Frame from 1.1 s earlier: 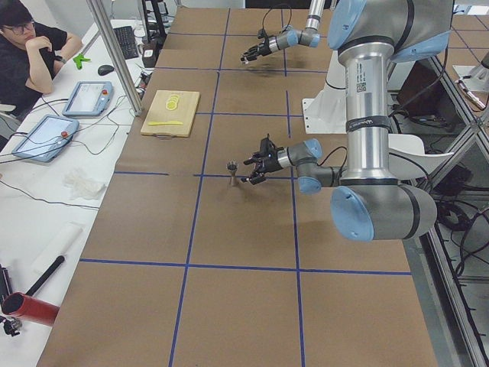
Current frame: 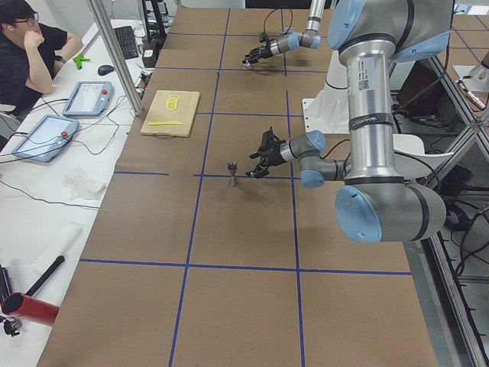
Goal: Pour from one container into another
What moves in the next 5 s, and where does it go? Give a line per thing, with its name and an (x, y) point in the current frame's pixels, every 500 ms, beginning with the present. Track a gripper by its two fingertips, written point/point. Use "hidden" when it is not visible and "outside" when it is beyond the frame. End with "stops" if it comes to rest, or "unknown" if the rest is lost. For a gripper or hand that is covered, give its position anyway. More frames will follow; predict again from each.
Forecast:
robot's left gripper: (247, 174)/(250, 158) (247, 174)/(250, 158) (247, 173)/(250, 158) (247, 171)/(251, 156) (250, 169)/(253, 154) (254, 168)/(258, 152) (262, 163)/(266, 147) (272, 155)/(277, 139) (280, 153)/(284, 137) (280, 149)/(285, 134) (262, 143)/(270, 130)
robot's right gripper: (242, 62)/(243, 58) (242, 63)/(243, 59) (243, 64)/(244, 58) (244, 63)/(245, 55) (247, 58)/(248, 50) (255, 59)/(255, 52) (265, 57)/(264, 50) (274, 54)/(273, 47) (277, 47)/(275, 37) (273, 35)/(271, 25) (265, 23)/(262, 13)

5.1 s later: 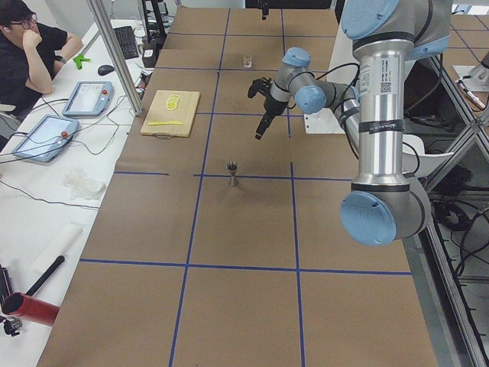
robot's left gripper: (258, 140)/(267, 127) (233, 137)/(244, 125) (196, 168)/(212, 155) (181, 211)/(196, 191) (181, 243)/(194, 219) (192, 265)/(204, 239) (194, 267)/(205, 241) (193, 266)/(204, 239) (191, 261)/(200, 235) stops
robot's right gripper: (263, 20)/(260, 11) (253, 11)/(250, 3) (248, 6)/(245, 1) (247, 2)/outside (244, 4)/outside (238, 7)/(239, 2) stops

